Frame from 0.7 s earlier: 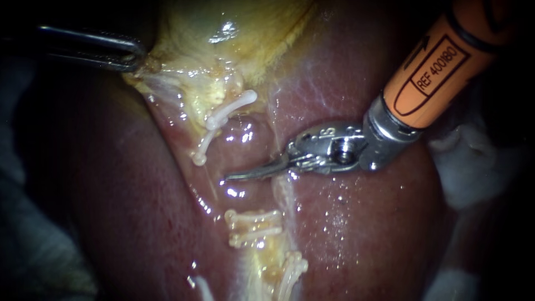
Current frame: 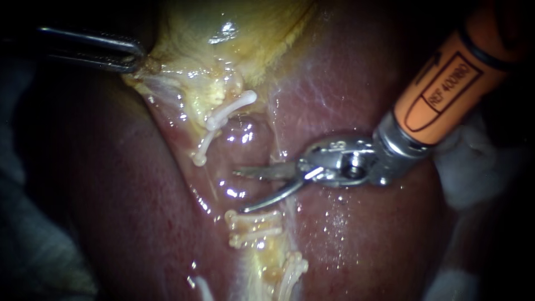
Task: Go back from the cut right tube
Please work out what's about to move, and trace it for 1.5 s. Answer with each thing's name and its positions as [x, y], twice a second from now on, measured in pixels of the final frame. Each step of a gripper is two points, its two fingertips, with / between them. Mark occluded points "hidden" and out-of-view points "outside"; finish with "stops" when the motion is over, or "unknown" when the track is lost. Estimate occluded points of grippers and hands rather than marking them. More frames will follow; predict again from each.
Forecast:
yellow-green gallbladder: [224, 52] [226, 52] [236, 55] [246, 57]
left gripper (grasping forceps): [146, 54]/[140, 67] [149, 55]/[144, 69] [167, 63]/[162, 77] [191, 74]/[185, 89]
right gripper (curved scissors): [232, 172]/[241, 211] [302, 156]/[303, 207] [322, 146]/[325, 197] [324, 146]/[327, 198]

